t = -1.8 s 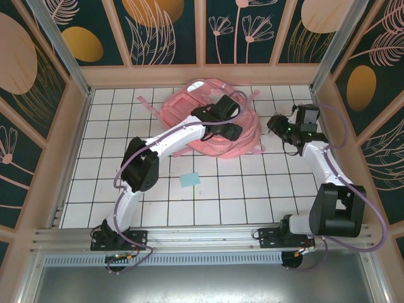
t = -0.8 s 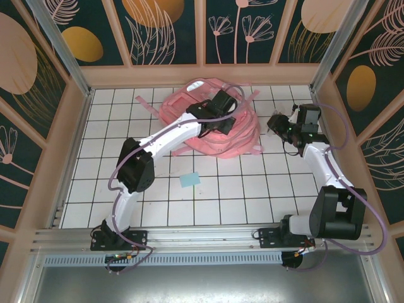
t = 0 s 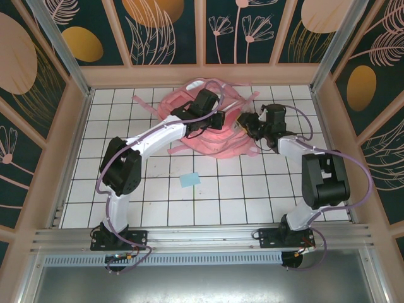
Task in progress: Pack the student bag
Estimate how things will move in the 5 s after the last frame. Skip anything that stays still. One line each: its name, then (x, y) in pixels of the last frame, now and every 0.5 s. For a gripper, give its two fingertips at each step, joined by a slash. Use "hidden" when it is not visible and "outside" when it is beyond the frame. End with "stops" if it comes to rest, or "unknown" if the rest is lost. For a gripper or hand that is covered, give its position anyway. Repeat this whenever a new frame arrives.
small clear plastic box: (240, 121) (232, 117) (230, 116) (230, 115) hidden hidden hidden hidden hidden hidden hidden
robot's left gripper: (221, 119)/(221, 119) (221, 118)/(221, 118) (220, 117)/(220, 117) (220, 116)/(220, 116) (219, 115)/(219, 115) (219, 114)/(220, 114) (176, 111)/(196, 107) (139, 129)/(156, 119) (139, 127)/(157, 117) stops
robot's right gripper: (238, 119)/(241, 124) (227, 112)/(231, 120) (230, 111)/(238, 120) (237, 112)/(238, 114) (221, 110)/(223, 112) (231, 111)/(241, 114) (191, 174)/(209, 169) (180, 186)/(201, 177) (182, 182)/(203, 176) (180, 182)/(199, 176) (177, 179)/(197, 173)

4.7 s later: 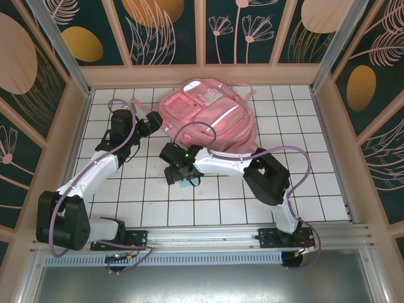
light blue sticky note pad: (189, 179) (189, 179) (187, 179) hidden hidden hidden hidden hidden hidden hidden (227, 114)
robot's left gripper: (141, 126)/(157, 117) (141, 127)/(158, 117) (141, 127)/(158, 117) (141, 126)/(158, 116) (157, 117)/(172, 111) (201, 116)/(217, 119) (217, 120)/(231, 127) (223, 124)/(224, 124) (214, 114)/(215, 114) (215, 113)/(216, 113) (217, 110)/(217, 110)
robot's right gripper: (174, 178)/(194, 172) (178, 181)/(198, 175) (179, 182)/(194, 177) (181, 179)/(194, 175) (206, 144)/(220, 144) (265, 129)/(277, 135) (272, 129)/(283, 136) (270, 127)/(280, 133) (243, 118)/(253, 122) (221, 116)/(232, 116) (218, 119)/(229, 118)

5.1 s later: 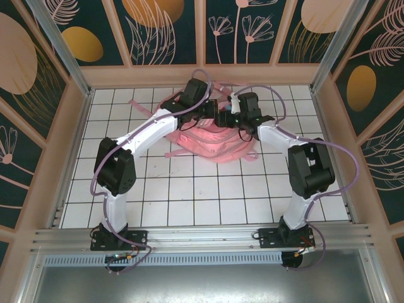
pink backpack: (208, 122) (210, 122) (212, 125) (213, 126) (213, 126) (213, 126) (218, 117) stops
light blue sticky note pad: (227, 114) hidden (227, 124) hidden hidden hidden hidden hidden hidden hidden hidden
robot's left gripper: (215, 109)/(216, 109) (213, 105)/(214, 105) (218, 111)/(218, 111) (208, 121)/(226, 118) (168, 118)/(187, 111) (176, 132)/(186, 128) (194, 148)/(199, 145) (203, 151)/(208, 149) (204, 149)/(209, 146) (198, 144)/(203, 141) (194, 143)/(200, 139)
robot's right gripper: (216, 118)/(228, 117) (214, 116)/(232, 114) (234, 118)/(249, 119) (243, 118)/(260, 123) (216, 134)/(230, 138) (203, 142)/(213, 146) (224, 132)/(234, 138) (215, 129)/(224, 134) (213, 130)/(224, 134) (217, 134)/(228, 137) (230, 135)/(241, 139)

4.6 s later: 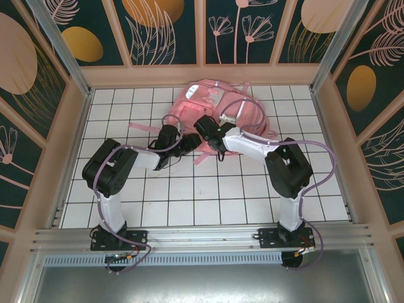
pink backpack: (218, 117) (218, 117) (218, 117) (216, 117) (216, 117) (216, 115) (216, 113) (214, 113) (210, 113) (204, 114) (204, 114)
robot's left gripper: (196, 143)/(201, 140) (194, 143)/(200, 139) (193, 142)/(199, 138) (190, 140)/(197, 137) (190, 140)/(197, 136) (190, 140)/(197, 136) (186, 138)/(196, 132) (191, 124)/(192, 124) (179, 123)/(179, 123) stops
robot's right gripper: (221, 138)/(232, 141) (227, 133)/(238, 137) (229, 132)/(240, 133) (224, 137)/(236, 137) (219, 142)/(230, 142) (222, 137)/(231, 136) (224, 136)/(224, 136) (232, 140)/(232, 140) (261, 136)/(261, 136) (222, 137)/(230, 136) (215, 141)/(222, 141)

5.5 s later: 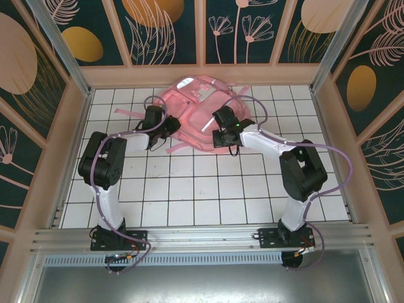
pink backpack: (203, 114) (202, 116) (201, 117) (198, 119) (195, 122) (196, 121) (198, 119) (198, 119) (196, 121) (199, 123) (216, 125)
robot's left gripper: (176, 124)/(178, 124) (177, 127)/(178, 126) (170, 128)/(175, 126) (155, 131)/(171, 121) (176, 140)/(184, 127) (185, 136)/(185, 136) (185, 136)/(186, 135) (185, 135)/(185, 135) (182, 136)/(182, 135) (182, 135)/(183, 135) (182, 122)/(190, 115)
robot's right gripper: (222, 140)/(222, 140) (242, 124)/(242, 124) (234, 131)/(234, 131) (227, 137)/(227, 137) (211, 147)/(211, 147) (216, 145)/(216, 145) (215, 145)/(216, 145) (214, 146)/(214, 146) (229, 138)/(229, 138) (236, 135)/(237, 135) (210, 154)/(210, 154)

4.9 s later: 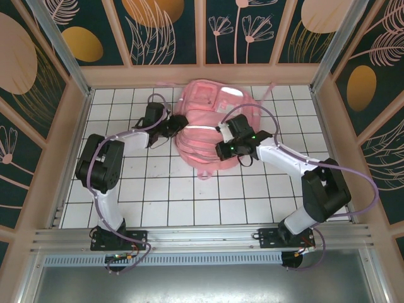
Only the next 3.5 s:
pink backpack: (216, 124) (215, 129) (220, 129) (226, 131) (224, 131) (220, 130) stops
robot's left gripper: (184, 126)/(188, 122) (172, 127)/(183, 116) (184, 138)/(186, 136) (189, 135)/(189, 135) (185, 132)/(186, 132) (133, 118)/(152, 107) (99, 154)/(121, 145) (101, 143)/(123, 136)
robot's right gripper: (218, 151)/(218, 151) (194, 149)/(194, 149) (197, 153)/(197, 153) (217, 163)/(217, 163) (236, 154)/(236, 154) (271, 134)/(281, 136) (278, 136)/(299, 142) (276, 135)/(297, 139)

